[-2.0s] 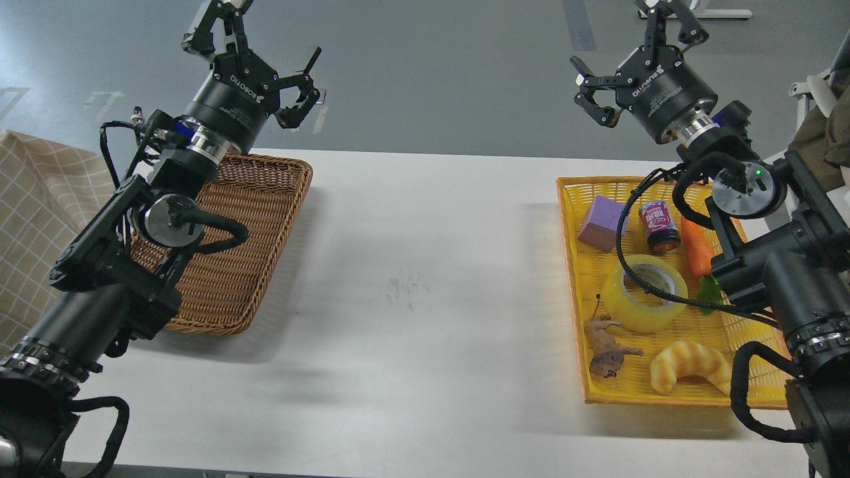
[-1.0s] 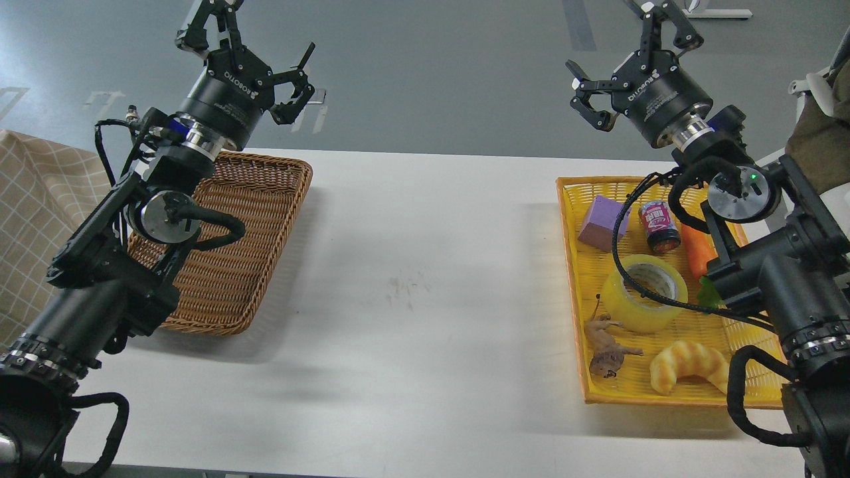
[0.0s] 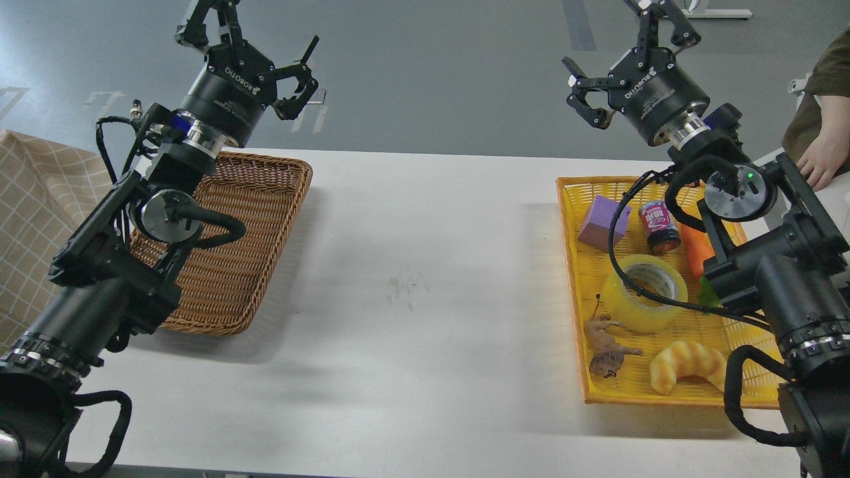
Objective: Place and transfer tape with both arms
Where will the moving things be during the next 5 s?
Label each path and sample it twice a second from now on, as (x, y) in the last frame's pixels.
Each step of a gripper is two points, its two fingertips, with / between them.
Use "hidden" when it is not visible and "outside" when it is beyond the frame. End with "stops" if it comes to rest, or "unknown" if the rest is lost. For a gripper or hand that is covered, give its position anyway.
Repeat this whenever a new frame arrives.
yellow tape roll: (645, 292) (645, 292) (645, 292) (645, 292) (645, 292) (645, 292) (645, 292) (645, 292) (645, 292) (648, 278) (650, 231)
robot's left gripper: outside/(308, 34) outside/(301, 27) outside/(309, 41) (265, 1)/(319, 55) (260, 5)/(314, 59) outside/(311, 54) outside/(307, 51) outside/(298, 48) stops
robot's right gripper: outside/(570, 54) outside/(566, 56) (620, 8)/(568, 66) (604, 21)/(565, 83) (614, 81)/(623, 133) (709, 122)/(746, 155) (707, 212)/(758, 226) (682, 263)/(731, 275) (662, 282)/(697, 290) (669, 289)/(669, 289) (692, 220)/(692, 220)

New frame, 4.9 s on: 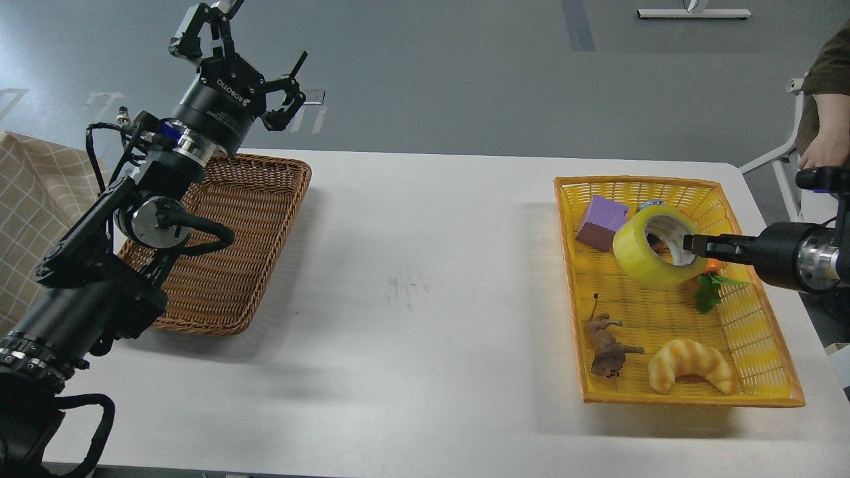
yellow tape roll: (659, 247) (610, 154) (472, 203) (457, 231) (443, 260) (442, 272) (444, 275) stops
robot's right gripper: (691, 238)/(691, 238) (625, 142)/(625, 142) (505, 182)/(505, 182) (452, 228)/(452, 228) (455, 245)/(455, 245) (462, 253)/(462, 253) (448, 267)/(492, 246) (444, 248)/(490, 230) (474, 112)/(523, 119) outside/(597, 40) outside/(662, 3)

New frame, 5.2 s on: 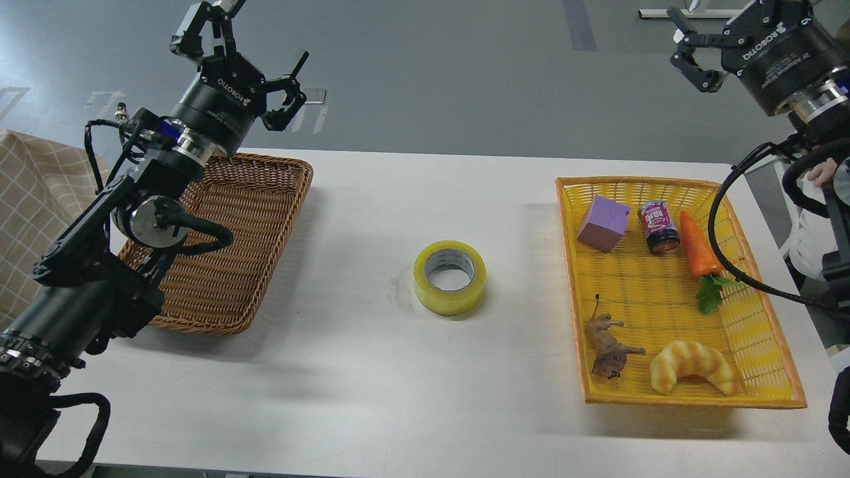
robot's left gripper: outside/(298, 49) outside/(303, 51) outside/(300, 53) (280, 11)/(310, 69) (343, 46)/(332, 83) (418, 128)/(382, 125) (429, 182)/(390, 156) (466, 225)/(428, 197) (477, 246)/(438, 221) (464, 267)/(426, 240) (447, 259)/(433, 250)
robot's right gripper: outside/(684, 3) outside/(732, 18) outside/(700, 31) (770, 20)/(691, 72) (772, 68)/(696, 115) (805, 97)/(725, 139) (820, 112)/(738, 151) (815, 122)/(735, 160) (813, 128)/(734, 166) (811, 133)/(733, 170) (809, 138)/(732, 176)

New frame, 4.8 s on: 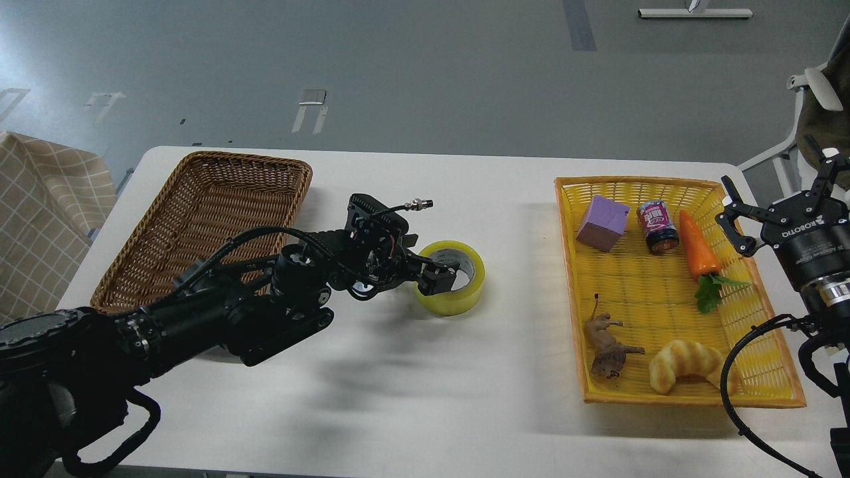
yellow tape roll: (449, 278) (450, 280) (441, 199) (358, 162) (246, 175) (210, 212) (200, 246) stops
robot's left gripper: (455, 266)/(421, 243) (442, 258)/(442, 258) (438, 186)/(438, 186) (337, 120)/(337, 120) (224, 149)/(224, 149) (190, 197)/(190, 197) (183, 231)/(183, 231) (190, 238)/(167, 227) (221, 200)/(184, 192) outside/(215, 19) outside/(351, 38)
robot's right gripper: (810, 137)/(732, 174) (809, 139)/(731, 176) (809, 142)/(732, 179) (803, 146)/(727, 182) (789, 149)/(714, 183) (779, 151)/(705, 184) (773, 156)/(701, 189) (773, 156)/(701, 189) (773, 157)/(701, 190) (780, 130)/(705, 166) (750, 61)/(679, 107)

